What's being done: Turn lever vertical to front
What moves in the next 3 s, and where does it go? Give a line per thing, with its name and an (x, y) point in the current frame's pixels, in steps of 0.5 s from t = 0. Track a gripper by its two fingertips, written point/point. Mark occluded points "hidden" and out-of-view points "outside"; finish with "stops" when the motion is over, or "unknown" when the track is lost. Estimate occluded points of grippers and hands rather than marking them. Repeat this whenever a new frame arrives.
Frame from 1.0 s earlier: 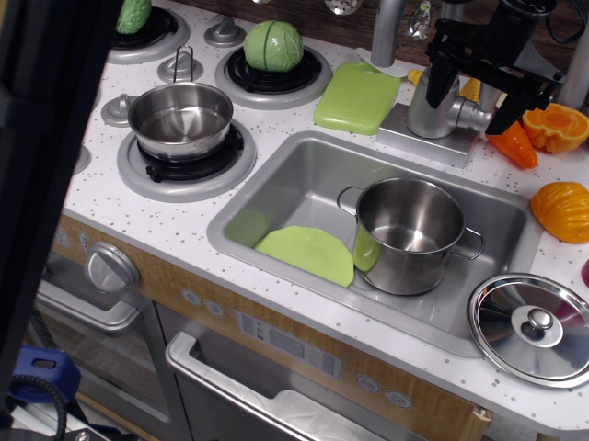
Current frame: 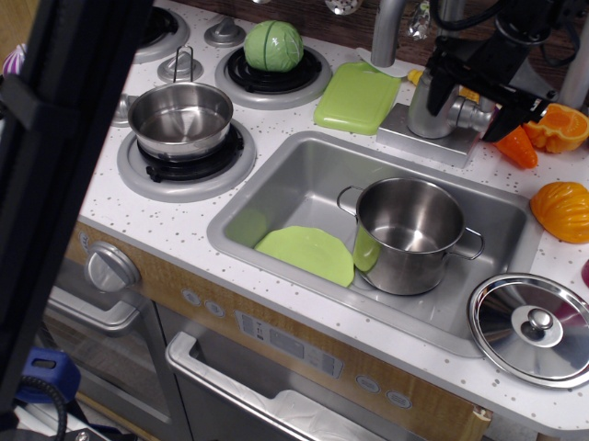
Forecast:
grey faucet lever: (488, 96) (488, 96) (488, 96) (488, 96) (487, 96) (485, 103) (483, 107)
black gripper: (433, 115)/(487, 141) (456, 90)/(510, 117) (478, 66)/(531, 91) (478, 69)/(516, 89) (479, 74)/(509, 86) (473, 87)/(505, 99) (470, 95)/(503, 106)

